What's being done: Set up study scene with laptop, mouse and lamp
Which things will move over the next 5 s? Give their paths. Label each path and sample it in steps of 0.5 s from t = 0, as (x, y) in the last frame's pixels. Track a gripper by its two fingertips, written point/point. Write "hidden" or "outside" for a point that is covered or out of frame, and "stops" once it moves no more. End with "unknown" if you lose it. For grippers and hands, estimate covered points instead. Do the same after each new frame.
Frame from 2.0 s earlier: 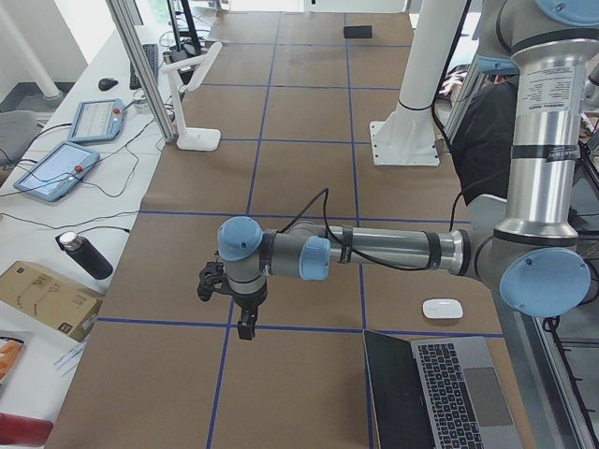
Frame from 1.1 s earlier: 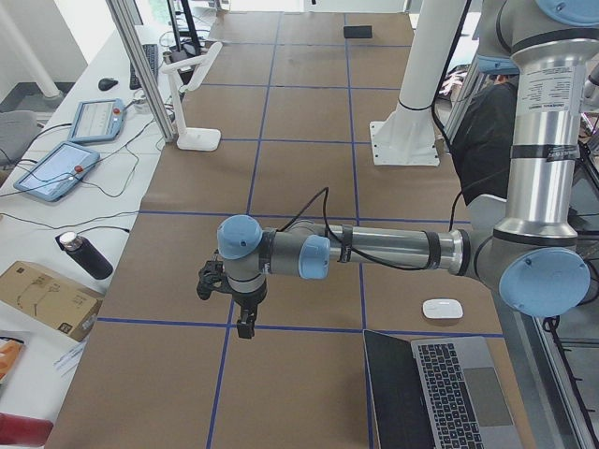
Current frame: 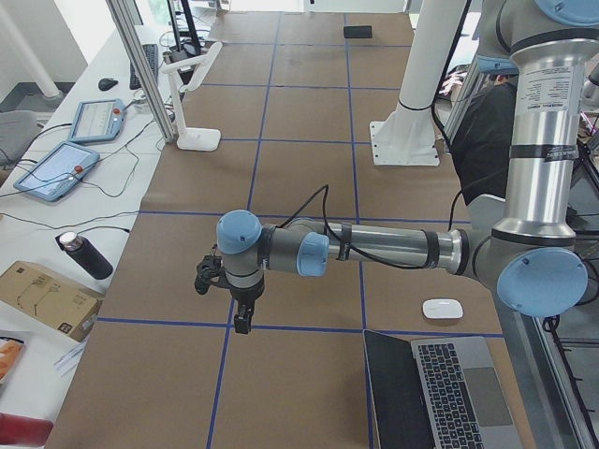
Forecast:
robot's left gripper: (247, 329)/(255, 297) (245, 327)/(254, 295) (249, 332)/(257, 300) (269, 352)/(269, 318) (310, 384)/(291, 350) (349, 394)/(316, 371) (371, 395)/(334, 378) (372, 390)/(334, 379) (371, 389)/(333, 380) (378, 395)/(341, 388) (385, 399)/(347, 393)

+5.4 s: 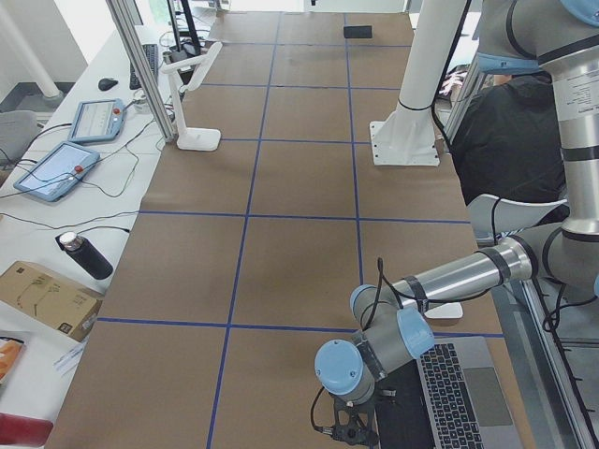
grey open laptop: (437, 393) (440, 394) (444, 396) (430, 391) (395, 379) (347, 339) (303, 286) (282, 232) (286, 202) (294, 182) (307, 171)
robot's left gripper: (389, 402)/(352, 396) (386, 403)/(364, 400) (383, 401)/(378, 400) (382, 381)/(378, 380) (361, 354)/(359, 353) (315, 313)/(312, 312) (275, 243)/(272, 243) (254, 180)/(252, 180) (258, 147)/(257, 147) (271, 128)/(269, 129) (284, 116)/(282, 116)

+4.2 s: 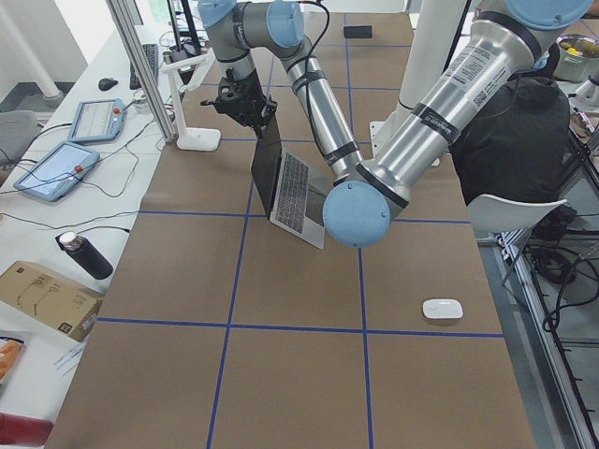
grey open laptop: (287, 188) (300, 177) (313, 166) (323, 157) (319, 156) (315, 155) (306, 159) (297, 162) (290, 166) (288, 169) (285, 172)
robot's left gripper: (263, 136)/(261, 136) (277, 123)/(276, 123) (290, 113)/(289, 113) (301, 113)/(300, 114) (297, 117)/(296, 117) (289, 122)/(288, 122) (281, 126)/(280, 127) (272, 130)/(270, 130) (260, 136)/(259, 136) (251, 140)/(249, 140) (248, 142)/(247, 142)

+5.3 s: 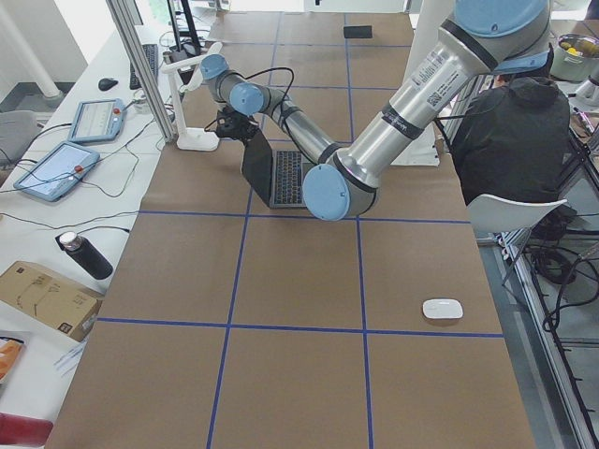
robot's left gripper: (248, 146)/(247, 146) (253, 146)/(251, 146) (262, 140)/(244, 141) (263, 132)/(238, 130) (260, 137)/(236, 131) (258, 145)/(237, 133) (267, 158)/(250, 143) (274, 168)/(259, 150) (274, 177)/(263, 158) (288, 201)/(285, 179) (295, 211)/(293, 189)
robot's right gripper: (318, 6)/(321, 1) (319, 6)/(321, 1) (319, 6)/(322, 2) (318, 6)/(320, 1) (315, 5)/(317, 0) (315, 5)/(316, 1) (319, 9)/(319, 4) (333, 13)/(327, 9) (338, 16)/(330, 14) (340, 19)/(332, 18) (340, 21)/(331, 21)

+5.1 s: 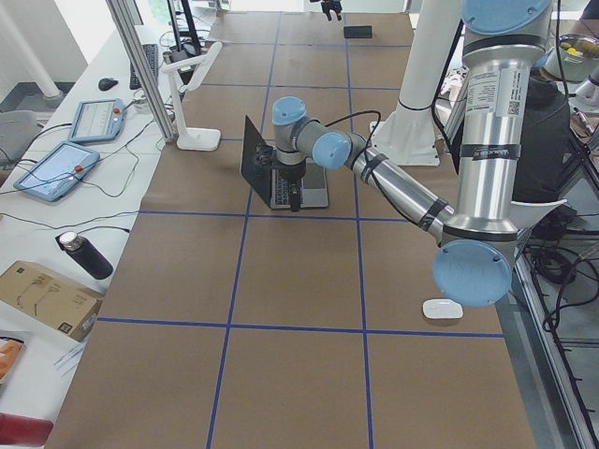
robot's right gripper: (341, 22)/(331, 22) (344, 24)/(335, 25) (347, 26)/(338, 28) (349, 27)/(340, 29) (351, 28)/(342, 30) (352, 28)/(344, 31) (355, 29)/(346, 31) (356, 29)/(348, 31) (354, 32)/(353, 32) (353, 31)/(353, 31) (350, 24)/(350, 24)

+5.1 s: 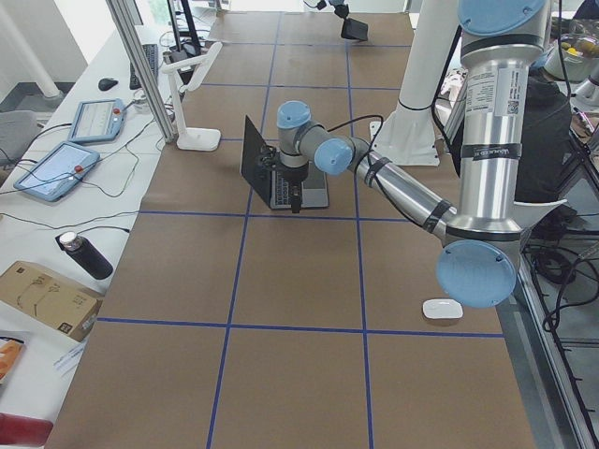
black mouse pad: (355, 29) (340, 31) (330, 38) (322, 47) (319, 61) (316, 75) (314, 89) (311, 101) (308, 110) (307, 114) (306, 118)
robot's left gripper: (295, 212)/(294, 191) (294, 215)/(294, 193) (294, 218)/(294, 196) (292, 224)/(293, 202) (291, 230)/(293, 209) (290, 238)/(292, 217) (288, 240)/(291, 219) (285, 246)/(288, 225) (283, 250)/(286, 228) stops
robot's right gripper: (350, 23)/(350, 23) (340, 22)/(340, 22) (328, 29)/(328, 29) (323, 36)/(323, 36) (324, 52)/(324, 52) (319, 67)/(319, 67) (306, 84)/(306, 84) (299, 99)/(299, 99) (298, 105)/(298, 105) (296, 110)/(296, 110) (293, 117)/(293, 117)

